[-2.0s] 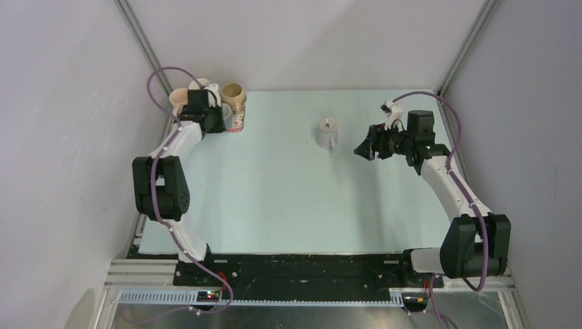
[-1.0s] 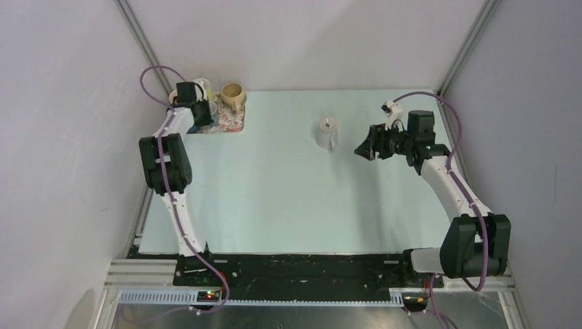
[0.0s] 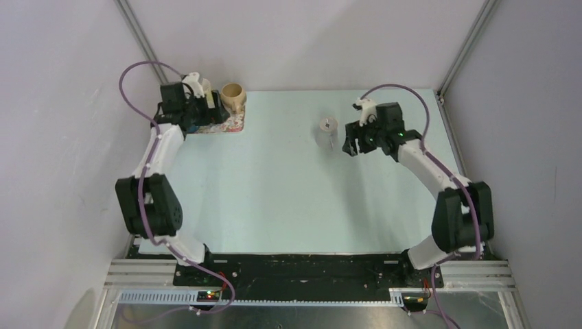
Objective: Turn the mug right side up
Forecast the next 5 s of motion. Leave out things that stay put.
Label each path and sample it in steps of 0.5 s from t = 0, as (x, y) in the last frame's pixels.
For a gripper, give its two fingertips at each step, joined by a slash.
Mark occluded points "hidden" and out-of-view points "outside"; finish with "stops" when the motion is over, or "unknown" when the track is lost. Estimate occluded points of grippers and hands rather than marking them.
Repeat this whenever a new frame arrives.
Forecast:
white footed mug: (327, 133) (327, 133) (327, 133) (327, 136) (331, 132) (338, 118) (332, 130) (337, 130) (346, 125) stops
robot's left gripper: (208, 117)/(230, 115) (230, 153)/(249, 157) (238, 155)/(256, 162) (239, 155)/(257, 161) (249, 123)/(267, 134) (304, 136)/(313, 149) (319, 138)/(326, 146) (322, 137)/(327, 141) (327, 134)/(326, 140) (334, 138)/(332, 144) (333, 142)/(332, 147)
robot's right gripper: (343, 149)/(357, 143) (324, 141)/(340, 133) (317, 128)/(335, 120) (321, 128)/(333, 122) (322, 125)/(334, 120) (347, 116)/(350, 116) (346, 121)/(346, 122) (353, 117)/(354, 116) (361, 112)/(362, 113) (358, 113)/(359, 115) (367, 108)/(368, 110)

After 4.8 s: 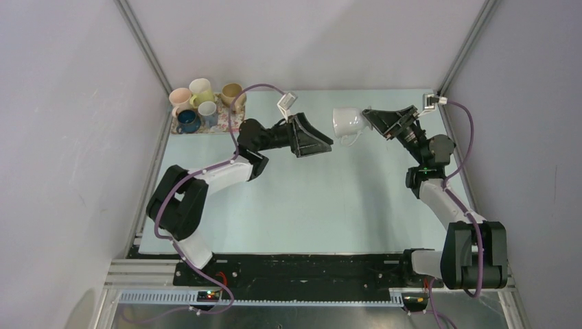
white footed mug: (350, 122) (344, 124) (339, 125) stops
robot's right gripper: (365, 110)/(366, 112) (359, 110)/(361, 112) (354, 113)/(356, 114) (348, 116)/(351, 117) (346, 117)/(349, 118) (344, 118)/(348, 118) (344, 118)/(347, 118) (343, 118)/(347, 119) (343, 118)/(346, 119) (343, 118)/(346, 119) (342, 121)/(347, 123)

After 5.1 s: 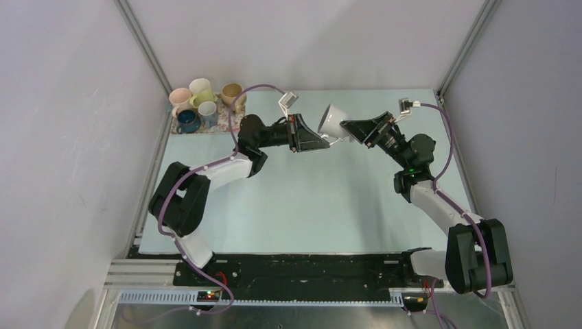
white footed mug: (336, 124) (335, 122) (323, 115) (277, 113) (248, 119) (236, 125) (232, 126) stops
robot's left gripper: (330, 144)/(330, 144) (328, 142)/(328, 142) (316, 134)/(317, 134) (274, 128)/(276, 128) (242, 131)/(245, 131) (228, 136)/(231, 135) (225, 131)/(228, 131) (225, 129)/(227, 129) (222, 127)/(231, 127) (218, 127)/(235, 127) (216, 128)/(237, 127)
robot's right gripper: (342, 121)/(347, 123) (345, 120)/(350, 123) (357, 114)/(363, 120) (362, 113)/(368, 121) stops

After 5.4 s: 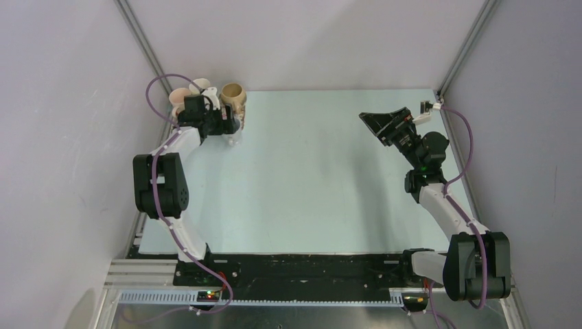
white footed mug: (233, 129) (233, 129) (233, 129) (233, 129) (233, 129) (233, 129) (233, 129) (233, 129) (233, 128) (234, 124) (233, 114)
robot's left gripper: (217, 127)/(236, 126) (217, 127)/(237, 126) (217, 127)/(238, 126) (217, 127)/(238, 126) (215, 125)/(237, 124) (211, 116)/(234, 116) (223, 132)/(245, 134) (223, 134)/(244, 135) (225, 139)/(243, 140) (233, 143)/(236, 143) (231, 138)/(233, 138)

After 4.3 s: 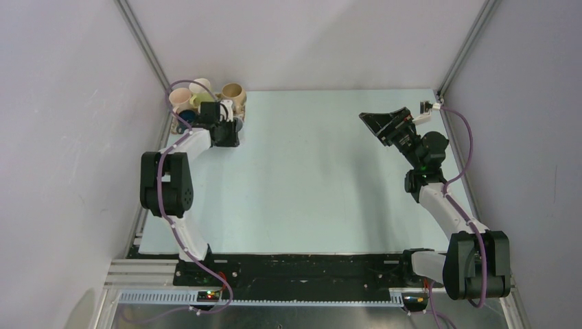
white footed mug: (234, 128) (233, 118) (233, 107) (233, 109) (233, 113) stops
robot's left gripper: (230, 143)/(239, 143) (233, 143)/(234, 143) (229, 119)/(230, 119) (228, 125)/(229, 125) (227, 128)/(230, 128) (216, 129)/(239, 130) (221, 129)/(238, 129) (225, 129)/(235, 129) (222, 123)/(230, 123) stops

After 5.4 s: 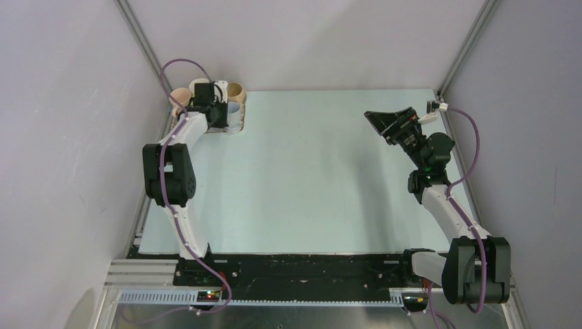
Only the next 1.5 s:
robot's left gripper: (224, 123)/(224, 123) (224, 129)/(224, 129) (212, 131)/(234, 132) (193, 121)/(219, 123)
robot's right gripper: (367, 112)/(374, 119) (367, 112)/(374, 119) (367, 112)/(374, 119) (366, 111)/(383, 108)

